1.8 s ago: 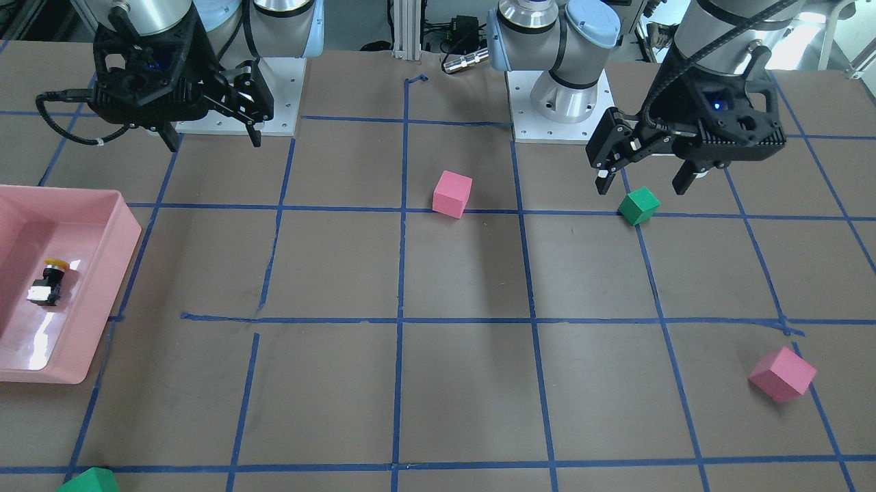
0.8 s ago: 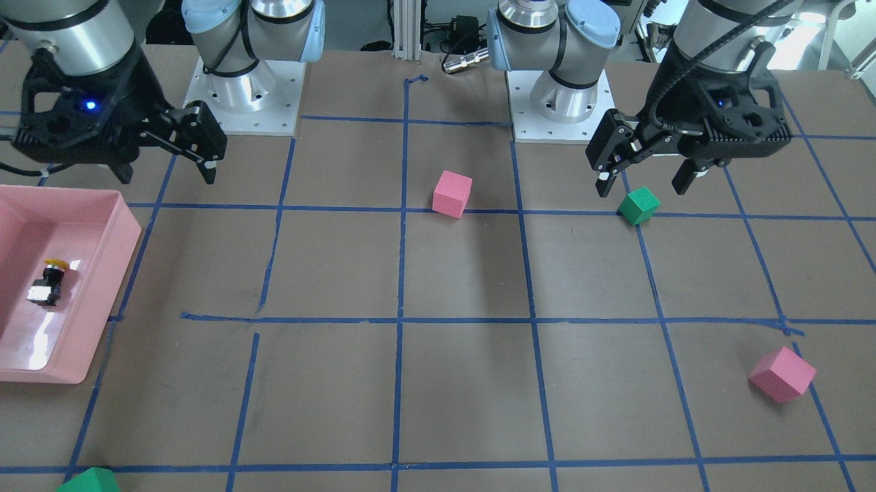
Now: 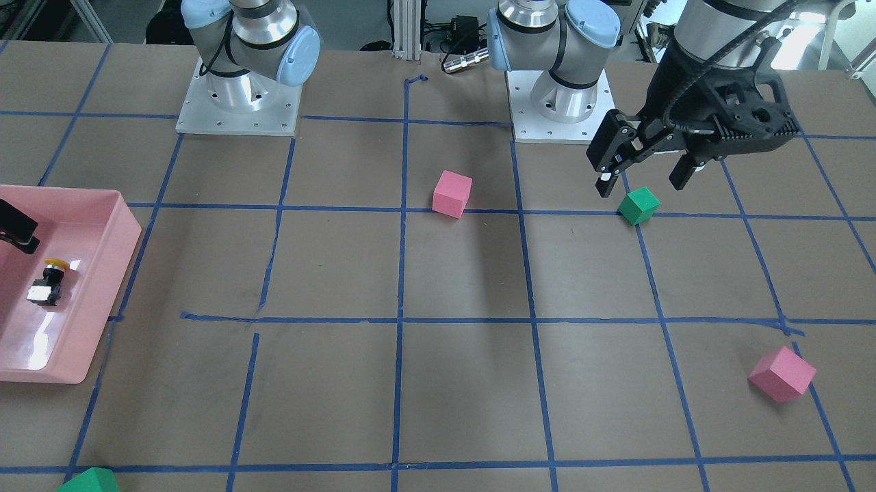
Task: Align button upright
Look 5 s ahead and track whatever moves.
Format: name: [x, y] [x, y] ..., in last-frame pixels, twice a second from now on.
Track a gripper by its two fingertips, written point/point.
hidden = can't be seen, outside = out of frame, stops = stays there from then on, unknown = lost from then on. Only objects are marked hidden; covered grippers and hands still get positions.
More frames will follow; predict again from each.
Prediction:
robot's right gripper: [29, 249]/outside [23, 270]/outside [35, 268]/outside [39, 270]/outside [42, 289]/outside [56, 295]/[5, 289] [64, 296]/[14, 290] [69, 296]/[20, 290] [71, 297]/[24, 292] [65, 299]/[34, 295] [55, 300]/[33, 297]

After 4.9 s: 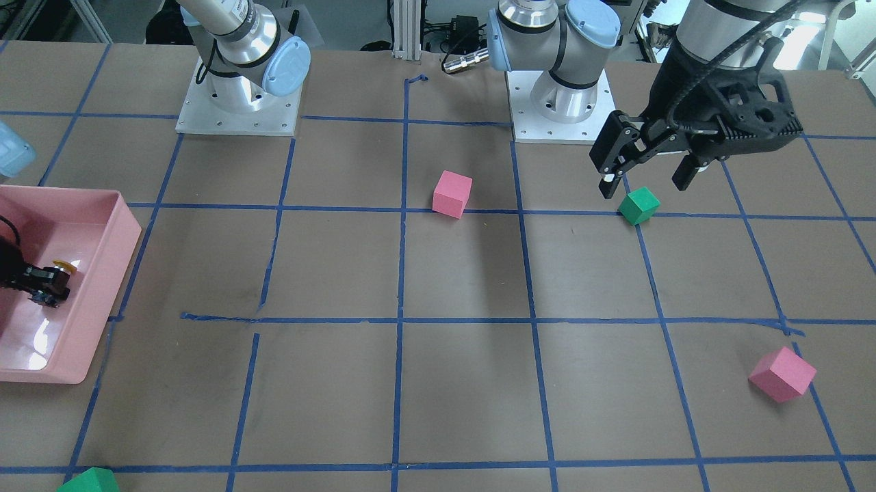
yellow-capped push button: [53, 283] [18, 274] [71, 284] [175, 305] [263, 323] hidden hidden hidden hidden hidden hidden
robot's right gripper: [56, 300]/[35, 297] [25, 299]/[1, 297] outside [120, 303]/[86, 304] [295, 327]/[266, 328] [396, 327]/[371, 329] [426, 325]/[403, 328] stops

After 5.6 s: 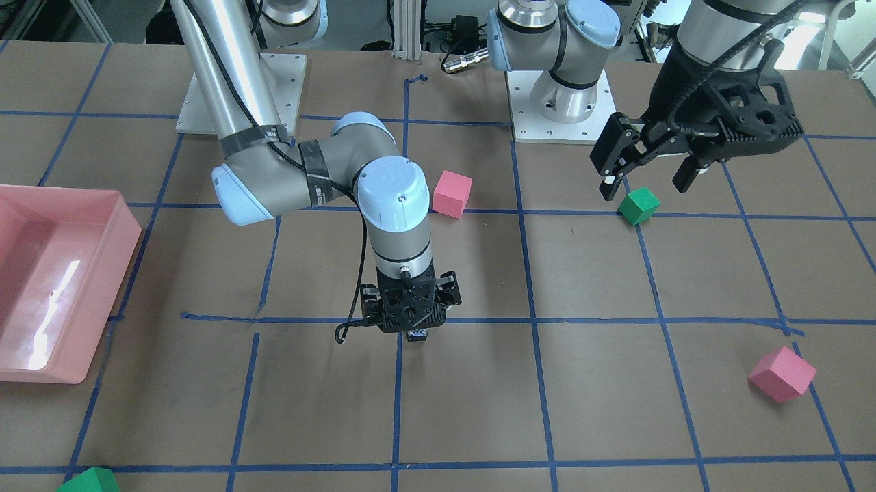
robot's left gripper: [675, 187]/[608, 195] [672, 183]/[605, 192] [644, 183]/[582, 196] [581, 207]/[522, 221] [526, 222]/[472, 235] [498, 239]/[452, 247] [492, 250]/[446, 259] [474, 279]/[427, 281] [445, 292]/[399, 288] [438, 303]/[396, 299] [429, 308]/[403, 306]
robot's right gripper: [425, 303]/[370, 310] [327, 227]/[261, 229] [263, 154]/[189, 153] [224, 143]/[148, 140] [210, 146]/[132, 144] [187, 146]/[109, 143] [223, 138]/[140, 140] [241, 138]/[159, 143] stops

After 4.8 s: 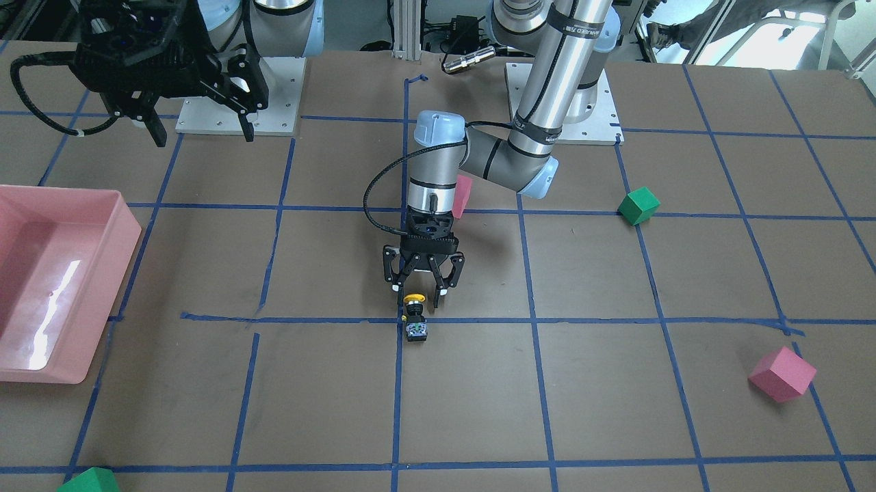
robot's left gripper: [434, 306]/[398, 303] [426, 308]/[404, 306] [424, 309]/[401, 308] [429, 297]/[406, 298] [414, 277]/[395, 286] [408, 293]/[394, 309] [404, 300]/[392, 316] [403, 300]/[391, 316] [405, 297]/[389, 319] [425, 294]/[398, 332] [466, 302]/[435, 340]

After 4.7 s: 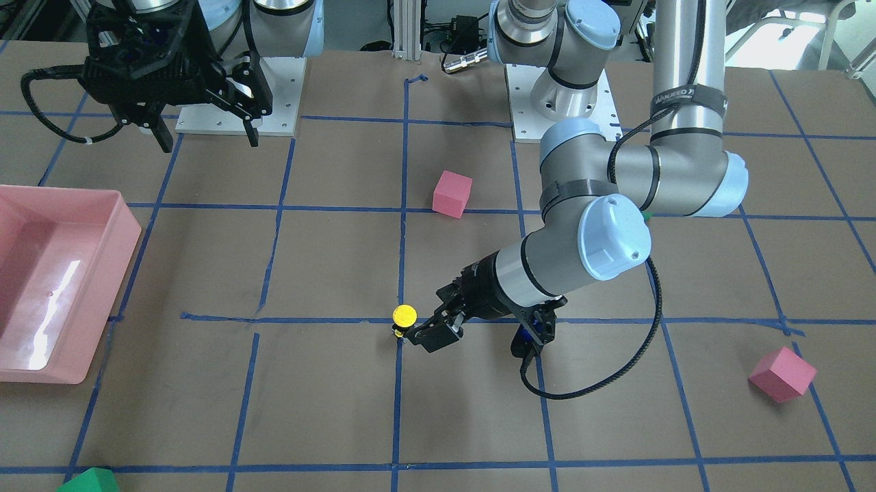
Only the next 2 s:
robot's left gripper: [438, 298]/[410, 337] [484, 302]/[449, 335] [554, 271]/[498, 285] [598, 238]/[530, 235] [624, 223]/[549, 219]

